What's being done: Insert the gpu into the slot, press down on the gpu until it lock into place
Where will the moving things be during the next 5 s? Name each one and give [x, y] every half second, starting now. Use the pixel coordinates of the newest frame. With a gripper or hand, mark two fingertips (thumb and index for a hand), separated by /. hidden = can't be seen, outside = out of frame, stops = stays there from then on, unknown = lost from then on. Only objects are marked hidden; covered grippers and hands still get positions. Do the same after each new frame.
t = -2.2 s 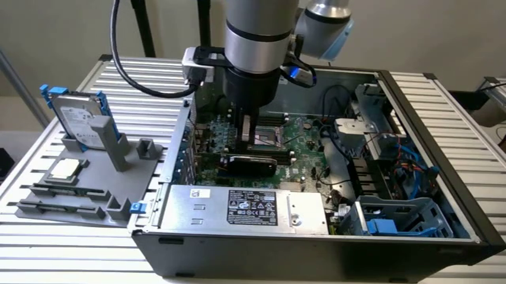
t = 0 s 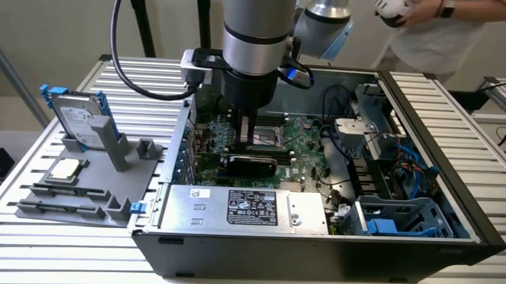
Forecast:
human hand: [405, 2]/[396, 21] outside outside [203, 4]/[203, 24] [153, 3]/[153, 23] [76, 6]/[75, 26] [22, 25]/[22, 45] outside outside outside outside

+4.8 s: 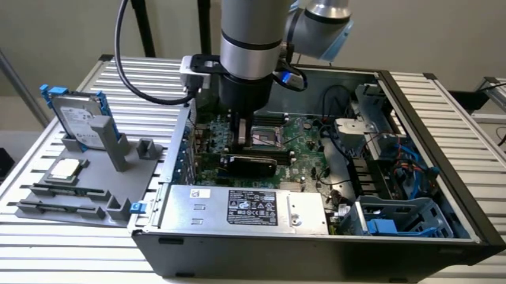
gripper: [237, 147]/[237, 147] [233, 147]/[233, 147] [228, 147]/[228, 148] [222, 147]/[222, 147] [216, 147]/[216, 147] [211, 147]/[211, 147] [207, 148]/[207, 148] [203, 147]/[203, 148] stops

